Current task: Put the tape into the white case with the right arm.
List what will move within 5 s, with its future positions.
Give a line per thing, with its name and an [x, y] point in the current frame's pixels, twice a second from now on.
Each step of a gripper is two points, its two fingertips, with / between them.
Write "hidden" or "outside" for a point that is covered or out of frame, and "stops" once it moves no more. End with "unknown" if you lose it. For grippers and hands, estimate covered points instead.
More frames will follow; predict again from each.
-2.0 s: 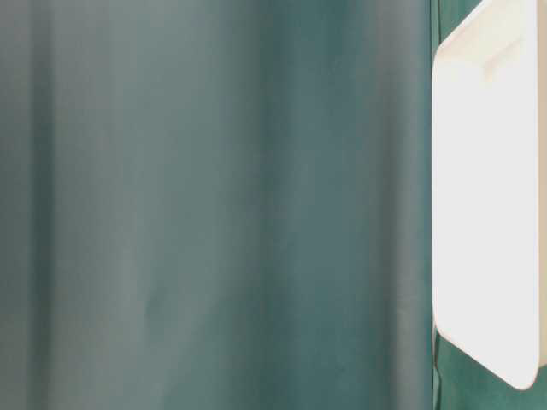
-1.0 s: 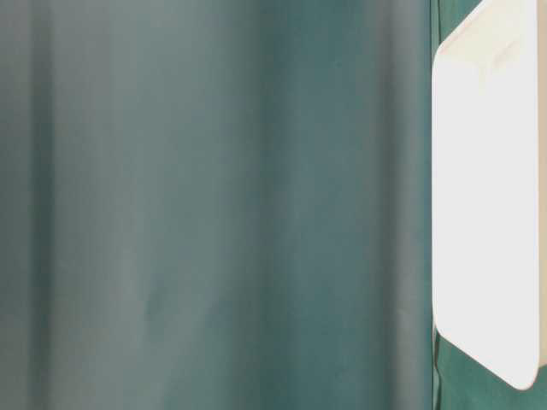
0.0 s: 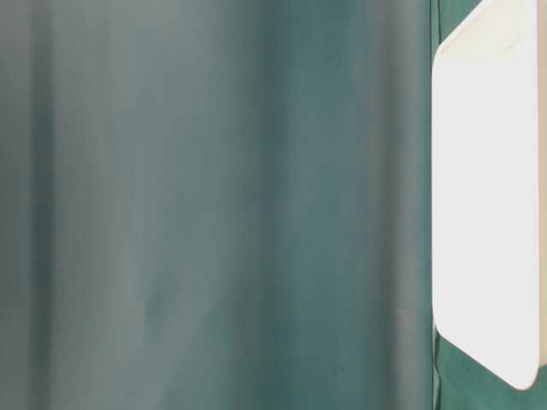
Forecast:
robot's right gripper: outside outside outside outside [521, 85]/[467, 137] outside/[512, 255] outside outside outside outside outside

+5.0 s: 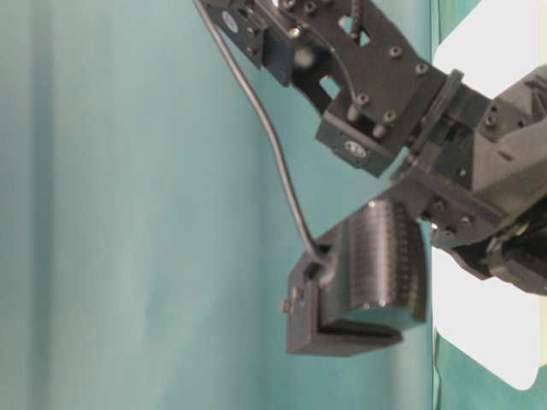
white tape roll: hidden [544, 340] [540, 340] [463, 304] [424, 280] [430, 272] [485, 274] [492, 274] stops
robot's right gripper: outside outside outside [473, 299]/[465, 298] [433, 283]/[428, 281] [442, 281]/[436, 279] [464, 289]/[434, 277] [455, 217]/[426, 212] [429, 60]/[405, 67] outside outside

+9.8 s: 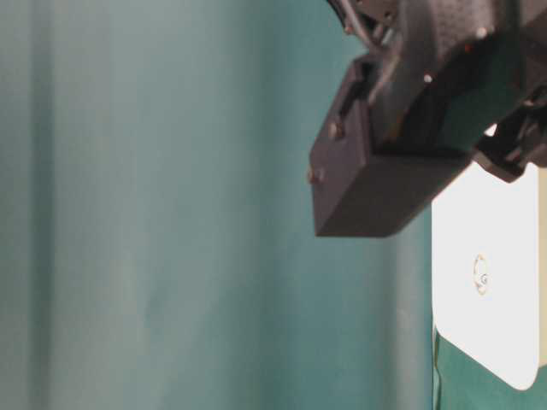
red tape roll: hidden hidden hidden [543, 167] [518, 171] [477, 180] [437, 188] [468, 183] [493, 179] stops
robot's right gripper: outside outside outside outside [491, 173]/[484, 174] [428, 192]/[423, 191] [424, 191]/[420, 189] [447, 189]/[429, 181] [456, 190]/[423, 177] [448, 110]/[416, 105] outside/[404, 2]

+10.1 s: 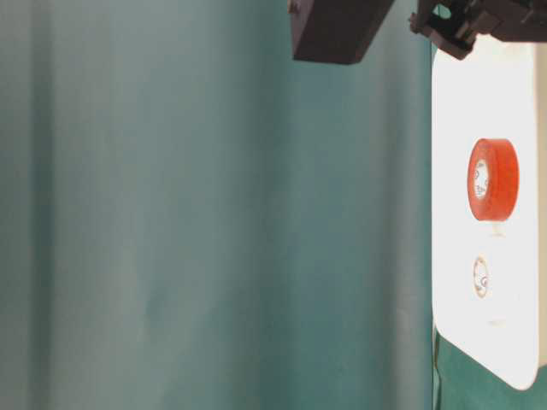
blue tape roll: hidden [544, 101] [544, 165] [544, 314] [512, 279] [456, 261] [491, 267] [517, 270] [523, 264] stops
robot's right gripper: outside outside outside outside [543, 274]/[534, 273] [475, 262]/[469, 261] [468, 279]/[461, 277] [495, 278]/[451, 268] [502, 157]/[456, 163] [477, 14]/[436, 42] outside

